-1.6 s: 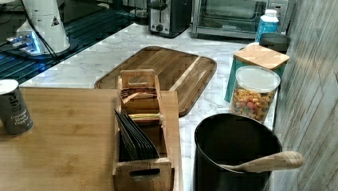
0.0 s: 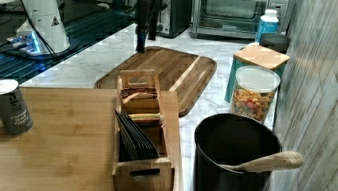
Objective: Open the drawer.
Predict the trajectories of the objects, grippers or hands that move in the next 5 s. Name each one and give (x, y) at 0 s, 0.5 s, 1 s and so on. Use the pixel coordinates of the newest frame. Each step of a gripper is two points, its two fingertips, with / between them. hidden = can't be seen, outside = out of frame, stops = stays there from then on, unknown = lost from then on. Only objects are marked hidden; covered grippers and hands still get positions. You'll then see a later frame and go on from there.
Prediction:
wooden drawer: hidden hidden hidden hidden hidden hidden (80, 121) (82, 116) (86, 107) (90, 96) (95, 84)
black robot gripper: (140, 52)/(152, 40) (118, 71)/(131, 58) (102, 83)/(114, 69) (92, 93)/(103, 78) (99, 99)/(112, 85) (102, 101)/(110, 92) (105, 104)/(108, 98) (107, 100)/(109, 96) (109, 92)/(111, 89) (112, 83)/(115, 79) (115, 73)/(118, 70)

